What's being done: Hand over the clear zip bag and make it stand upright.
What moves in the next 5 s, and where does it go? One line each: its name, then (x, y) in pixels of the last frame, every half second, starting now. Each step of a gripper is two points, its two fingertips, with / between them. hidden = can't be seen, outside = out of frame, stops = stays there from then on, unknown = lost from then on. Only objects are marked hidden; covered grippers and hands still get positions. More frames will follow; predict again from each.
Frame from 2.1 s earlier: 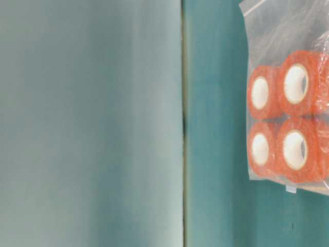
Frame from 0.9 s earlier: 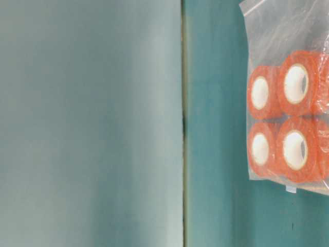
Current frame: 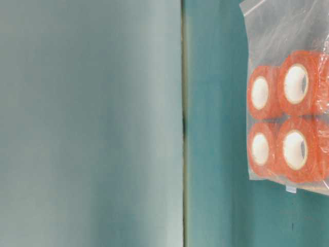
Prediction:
clear zip bag with orange tape rolls: (293, 90) (293, 90) (293, 90) (293, 90) (292, 90) (291, 90) (290, 91) (285, 84) (259, 66) (214, 57) (189, 61)
left gripper: outside outside (254, 17)/(279, 1) (257, 28)/(285, 5) (264, 33)/(288, 11) (276, 24)/(282, 20) (274, 26)/(276, 24) (260, 21)/(262, 20) (207, 14)/(209, 12) (141, 35)/(142, 33) (126, 52)/(126, 50)

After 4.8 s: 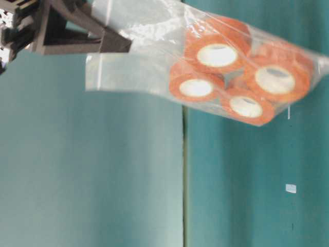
clear zip bag with orange tape rolls: (195, 59) (176, 64) (182, 73) (179, 79) (174, 88) (171, 97) (171, 94) (172, 100) (177, 103) (181, 106) (182, 106)
left gripper: (130, 46)/(130, 45) (118, 62)/(118, 61) (124, 71)/(124, 70) (122, 77)/(123, 76) (119, 84)/(119, 83) (115, 88)/(115, 87) (116, 85)/(117, 85) (115, 91)/(115, 91) (120, 95)/(121, 94) (122, 100)/(122, 99) (123, 100)/(124, 100)

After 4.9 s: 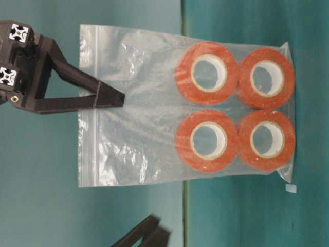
clear zip bag with orange tape rolls: (182, 106) (183, 107) (186, 107) (189, 107) (189, 107) (188, 106) stops
left gripper: (123, 100)/(124, 100) (124, 101)/(124, 100) (129, 100)/(130, 99) (134, 99)/(135, 98) (135, 101)/(136, 100) (121, 97)/(121, 97) (86, 72)/(88, 76) (53, 28)/(58, 35) (54, 9)/(54, 13) outside outside
right gripper: (165, 230)/(155, 218) (205, 180)/(189, 180) (225, 146)/(208, 149) (244, 112)/(226, 117) (250, 107)/(237, 111) (252, 107)/(242, 111) stops

